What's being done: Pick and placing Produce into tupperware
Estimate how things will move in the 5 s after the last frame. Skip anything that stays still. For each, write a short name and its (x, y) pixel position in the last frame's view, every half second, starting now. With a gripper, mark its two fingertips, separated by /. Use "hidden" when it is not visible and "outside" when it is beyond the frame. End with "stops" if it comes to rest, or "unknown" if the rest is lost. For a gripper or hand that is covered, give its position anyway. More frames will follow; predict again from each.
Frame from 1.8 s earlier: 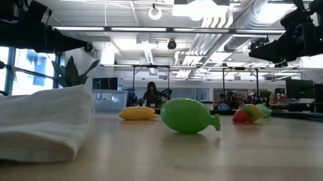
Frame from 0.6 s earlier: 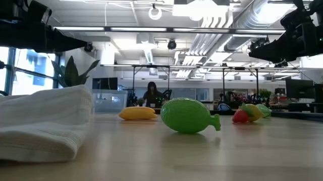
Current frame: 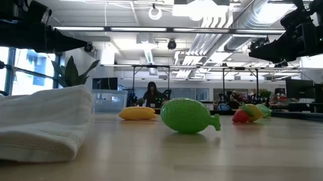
robot's left gripper: (85, 39)/(85, 39) (85, 39)/(85, 39) (85, 39)/(85, 39) (85, 39)/(85, 39) (85, 39)/(85, 39) (85, 39)/(85, 39) (85, 33)/(85, 33) (84, 20)/(84, 20) (83, 18)/(83, 18) (81, 9)/(81, 9) outside
robot's right gripper: (251, 53)/(249, 55) (251, 53)/(249, 55) (251, 53)/(249, 55) (251, 53)/(249, 55) (251, 53)/(249, 55) (251, 53)/(249, 55) (251, 53)/(249, 55) (256, 5)/(252, 15) outside/(258, 1) outside/(258, 2) outside/(255, 9)

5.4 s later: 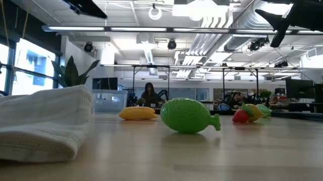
clear plastic container: (108, 102) (108, 102) (108, 102) (109, 102) (112, 101) (116, 101) (116, 98) (109, 94) (117, 97) (125, 101) (125, 101)
yellow toy bananas: (138, 113) (138, 113) (138, 113) (138, 113) (140, 113) (142, 114) (152, 114) (153, 115) (160, 115) (165, 115) (165, 115)
robot's left gripper: (108, 18)/(108, 18) (121, 61)/(121, 61) (118, 89)/(118, 89) (121, 96)/(121, 96) (128, 104)/(128, 104) (131, 103)/(131, 103) (132, 101)/(132, 101) (125, 98)/(125, 98) (128, 101)/(128, 101) (149, 92)/(149, 92) (145, 84)/(145, 84)
robot's right gripper: outside/(255, 9) outside/(255, 9) (256, 5)/(252, 15) (253, 12)/(250, 21) stops

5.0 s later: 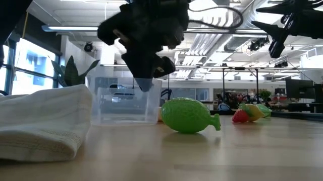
clear plastic container: (125, 101) (116, 100) (116, 100) (116, 100) (117, 100) (121, 100) stops
robot's left gripper: (145, 84)/(145, 84) (137, 81)/(136, 81) (127, 86)/(127, 86) (147, 91)/(147, 91) (154, 92)/(154, 92) (151, 93)/(151, 93) (154, 91)/(154, 91) (153, 90)/(153, 90) (153, 48)/(153, 48) outside (93, 17)/(93, 17)

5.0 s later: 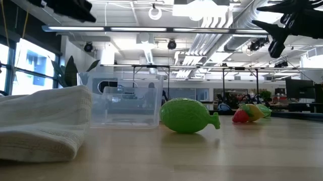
robot's left gripper: (93, 17)/(93, 17) (90, 26)/(90, 26) stops
robot's right gripper: (255, 10)/(251, 21) (255, 11)/(251, 21) outside/(254, 8) (264, 1)/(264, 12) (252, 30)/(249, 36) (258, 69)/(253, 74) (259, 99)/(252, 100) (259, 110)/(248, 110) (257, 119)/(247, 120) (256, 121)/(245, 122) (255, 121)/(247, 122)

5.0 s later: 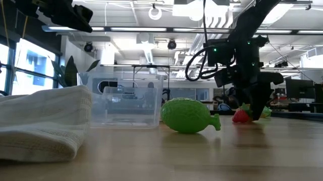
clear plastic container: (121, 100) (121, 100) (121, 100) (121, 100) (121, 100) (121, 100) (121, 100) (123, 100) (126, 100) (129, 100) (130, 101)
yellow toy lemon: (252, 113) (250, 107) (248, 102) hidden hidden (136, 26) (134, 70) (132, 101) (132, 104) (132, 107) (132, 109)
robot's right gripper: (255, 121)/(247, 122) (257, 121)/(249, 121) (252, 108)/(245, 109) (209, 57)/(206, 61) outside outside (125, 82)/(126, 88) (132, 114)/(132, 113) (135, 115)/(134, 113) (135, 115)/(133, 113) (136, 111)/(134, 109)

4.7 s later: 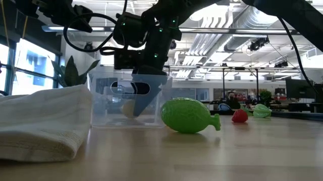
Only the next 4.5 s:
yellow toy lemon: (132, 109) (132, 109) (136, 109) (148, 110) (151, 110) stops
robot's right gripper: (135, 115)/(133, 113) (130, 91)/(129, 92) (149, 63)/(148, 67) (165, 63)/(165, 68) (165, 42)/(166, 49) (204, 60)/(209, 65) (207, 65)/(215, 69) (199, 78)/(207, 83) (184, 85)/(192, 89) (186, 87)/(194, 89)

